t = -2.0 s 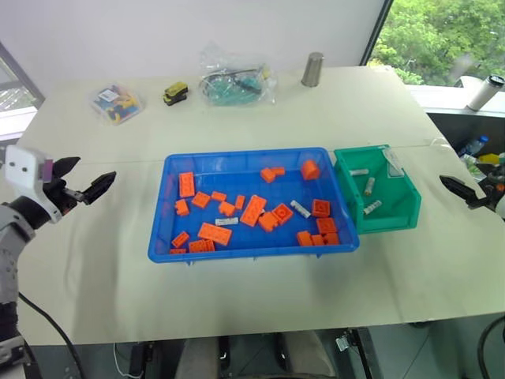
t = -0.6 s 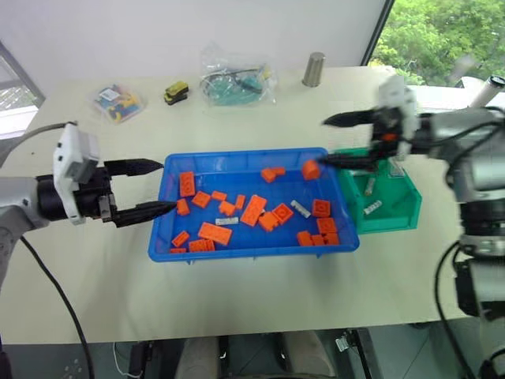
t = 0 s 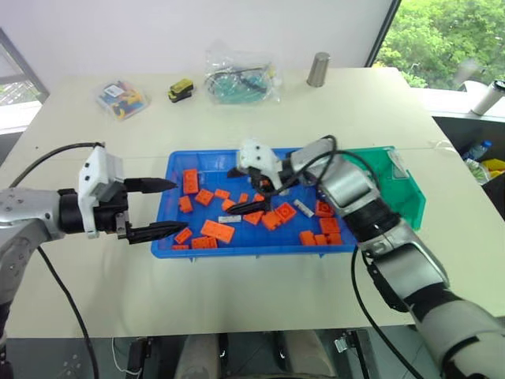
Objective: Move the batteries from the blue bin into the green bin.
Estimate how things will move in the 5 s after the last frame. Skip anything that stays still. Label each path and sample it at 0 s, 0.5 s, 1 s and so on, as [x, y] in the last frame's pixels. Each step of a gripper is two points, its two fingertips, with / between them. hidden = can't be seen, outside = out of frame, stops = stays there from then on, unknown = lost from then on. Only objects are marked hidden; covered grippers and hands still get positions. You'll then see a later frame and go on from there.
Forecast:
white battery: [230, 219] [231, 219] [232, 218] [233, 217] [232, 219] [249, 182] [325, 180] [381, 204] hidden hidden hidden
white battery: hidden hidden hidden hidden hidden [282, 200] [281, 200] [279, 200] [283, 201] [283, 200] [301, 203]
square orange brick: [285, 212] [287, 212] [288, 212] [289, 212] [288, 213] [292, 214] [292, 214] [289, 214] [294, 215] [297, 214] [301, 213]
left gripper: [178, 186]/[189, 224] [178, 183]/[189, 221] [182, 174]/[194, 211] [183, 173]/[195, 211] [189, 177]/[197, 218] [213, 189]/[215, 233] [220, 183]/[223, 225] [224, 179]/[228, 220] [223, 177]/[227, 219] [221, 176]/[226, 217] [222, 173]/[227, 214]
right gripper: [226, 174]/[226, 211] [234, 205]/[234, 221] [238, 207]/[235, 217] [242, 202]/[237, 221] [234, 213]/[234, 220] [253, 179]/[249, 187] [296, 149]/[284, 163] [308, 137]/[289, 159] [291, 174]/[273, 197] [286, 190]/[273, 206] [296, 187]/[288, 197]

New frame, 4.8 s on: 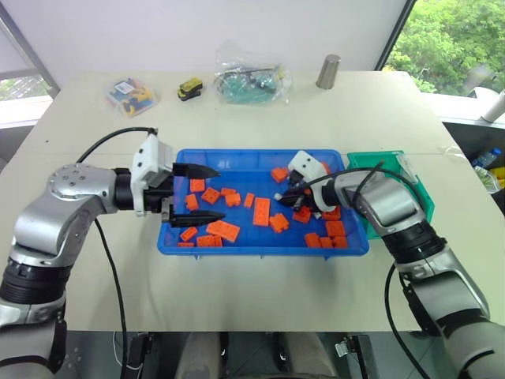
white battery: [285, 200] [324, 208] [364, 216] [380, 219] [382, 220] [383, 220] [383, 220] [383, 220] [383, 220] hidden hidden
white battery: [312, 210] [310, 209] [308, 208] [308, 208] [309, 208] [308, 210] [308, 218] [307, 226] [306, 228] [302, 224] [348, 202]
square orange brick: [302, 213] [300, 213] [298, 212] [296, 211] [295, 211] [286, 208] stops
left gripper: [220, 174]/[226, 215] [224, 172]/[229, 213] [227, 171]/[232, 211] [226, 170]/[232, 210] [223, 168]/[230, 209] [223, 166]/[230, 207] [222, 165]/[229, 206] [221, 164]/[229, 204] [222, 162]/[229, 203] [220, 162]/[228, 202] [209, 157]/[219, 195]
right gripper: [283, 194]/[278, 202] [316, 176]/[303, 190] [349, 157]/[328, 177] [347, 166]/[326, 188] [323, 192]/[306, 213] [307, 198]/[299, 212] [301, 202]/[298, 214] [305, 204]/[301, 224] [305, 208]/[299, 234] [293, 215]/[291, 228] [344, 186]/[336, 196]

